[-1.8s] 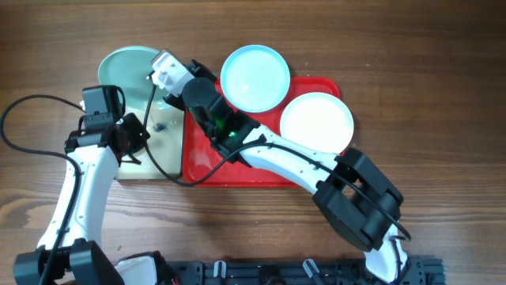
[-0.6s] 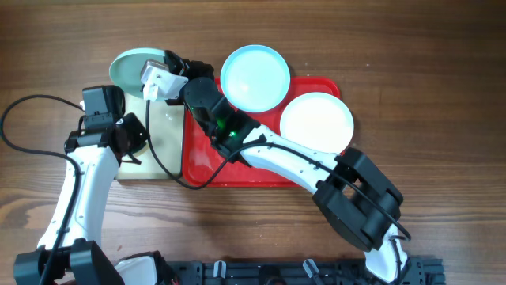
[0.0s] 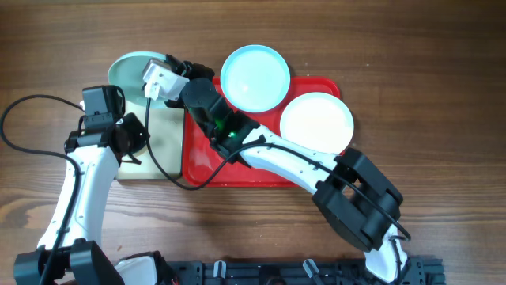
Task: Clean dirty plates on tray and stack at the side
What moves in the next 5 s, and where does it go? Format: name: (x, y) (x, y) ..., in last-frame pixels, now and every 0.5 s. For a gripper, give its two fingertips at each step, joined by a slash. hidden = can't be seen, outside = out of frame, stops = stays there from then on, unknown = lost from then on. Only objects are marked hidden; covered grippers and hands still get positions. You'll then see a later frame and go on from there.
pale green plate: (143, 79) (149, 78) (193, 72) (262, 63) (331, 54) (374, 72) (381, 88) (378, 91) stops
white plate: (316, 126) (316, 126) (316, 126) (316, 126) (316, 126) (316, 126) (316, 126) (316, 126) (316, 126) (296, 132) (270, 146)
light blue plate: (255, 78) (255, 78) (255, 78) (255, 78) (255, 78) (255, 78) (255, 78) (255, 78) (255, 78) (248, 79) (243, 80)
robot's right gripper: (169, 57)/(169, 57) (172, 56)/(173, 56) (206, 59)/(206, 58) (242, 52)/(242, 51) (351, 57)/(351, 57) (417, 90)/(417, 90) (414, 102)/(414, 102) (399, 97)/(410, 104) (343, 113)/(355, 115) (343, 124)/(344, 124) (305, 138)/(305, 138)

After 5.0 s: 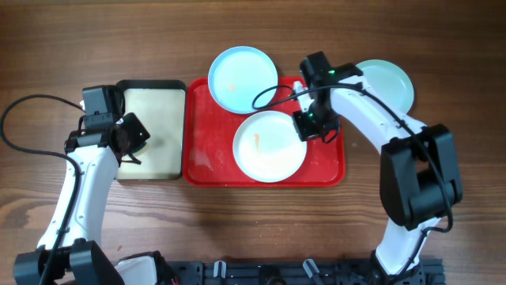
white plate: (270, 146) (267, 147) (264, 147) (262, 147) (262, 145) (258, 143) stops
yellow-green sponge: (137, 142) (137, 142) (137, 142) (137, 142) (137, 142) (142, 139) (152, 134) (180, 125) (221, 127) (234, 135) (236, 139)
robot's left gripper: (129, 137)/(129, 137) (129, 137)/(129, 137) (129, 137)/(129, 137) (129, 137)/(129, 137) (129, 137)/(129, 137) (133, 136)/(133, 136) (150, 131)/(150, 131) (173, 124)/(173, 124) (221, 124)/(221, 124) (232, 135)/(232, 135) (232, 139)/(232, 139)
robot's right gripper: (305, 138)/(305, 138) (291, 130)/(297, 127) (291, 130)/(297, 127) (291, 129)/(295, 127) (291, 131)/(294, 130) (290, 136)/(290, 136) stops

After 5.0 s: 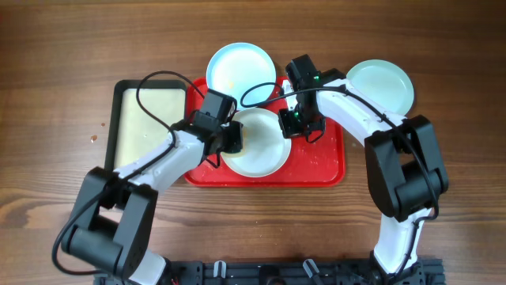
yellow-green sponge: (236, 139) (240, 138) (254, 142) (249, 131) (238, 140) (235, 143) (242, 142) (255, 142) (261, 144) (235, 140) (176, 139)
robot's left gripper: (232, 139)/(232, 139) (239, 139)/(239, 139) (254, 143)/(254, 143) (249, 123)/(249, 123) (233, 140)/(233, 140) (234, 144)/(234, 144) (241, 143)/(241, 143) (254, 141)/(254, 141) (265, 144)/(265, 144) (257, 139)/(257, 139) (170, 133)/(170, 133)

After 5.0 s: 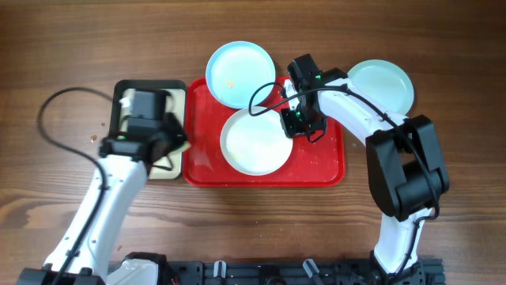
white plate: (256, 141) (256, 141) (257, 142) (259, 141) (253, 134) (210, 109) (161, 104) (159, 98) (143, 73) (135, 53) (133, 45)
yellow-green sponge: (176, 139) (129, 151) (122, 155) stops
robot's left gripper: (170, 133)/(170, 133) (118, 147)/(118, 147) (110, 149)/(110, 149) (105, 151)/(105, 151) stops
robot's right gripper: (288, 135)/(292, 135) (289, 136)/(292, 136) (290, 136)/(290, 136) (293, 139)/(294, 139) (292, 126)/(292, 126) (232, 91)/(232, 91) (194, 91)/(195, 91) (190, 80)/(190, 80) (172, 50)/(172, 50) (157, 32)/(157, 32) (154, 26)/(155, 25)

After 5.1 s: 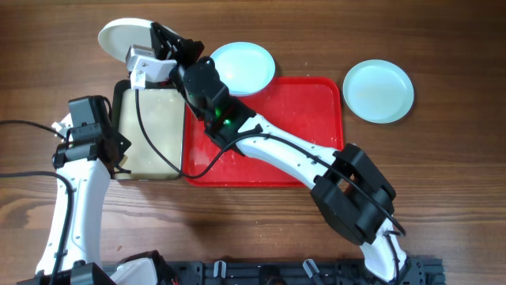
white plate: (133, 44) (134, 44) (134, 44) (135, 44) (155, 68) (205, 70) (257, 89) (283, 117) (284, 122) (283, 123) (342, 84)
robot's right gripper: (154, 26)/(155, 25) (154, 26)/(155, 25) (154, 26)/(155, 25) (155, 26)/(155, 26) (191, 45)/(191, 45) (240, 47)/(240, 47) (292, 52)/(294, 51) (296, 70)/(306, 69) (305, 108)/(317, 106) (314, 115)/(314, 115) (366, 71)/(366, 71)

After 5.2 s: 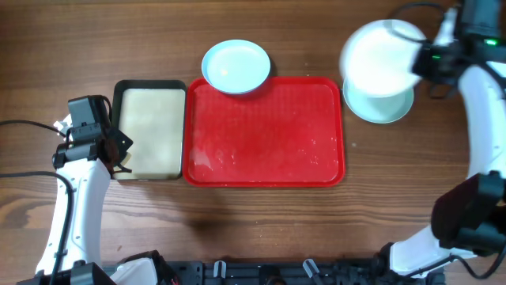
white plate: (383, 58) (385, 87) (378, 90) stops
light blue plate: (236, 66) (236, 66) (236, 66) (236, 66) (236, 66) (239, 71) (246, 83) (254, 94) (258, 116) (260, 131) (260, 132)
yellow-green sponge: (120, 155) (120, 155) (120, 155) (120, 155) (120, 155) (120, 155) (120, 155) (120, 155) (121, 155) (124, 151) (130, 146)
robot's left gripper: (107, 151)/(107, 151) (107, 151)/(107, 151) (107, 150)/(107, 150) (107, 150)/(107, 150) (107, 150)/(107, 150) (107, 150)/(107, 150) (107, 150)/(107, 150) (107, 149)/(107, 149) (108, 150)/(108, 149) (109, 150)/(109, 150) (135, 132)/(135, 132)
robot's right gripper: (426, 67)/(426, 67) (418, 102)/(419, 102) (378, 80)/(398, 87) (282, 37)/(306, 32) (268, 40)/(291, 34) (264, 42)/(281, 37) (266, 62)/(273, 60) (282, 74)/(282, 74) (293, 115)/(293, 115) (284, 120)/(299, 116) (290, 123)/(306, 120)

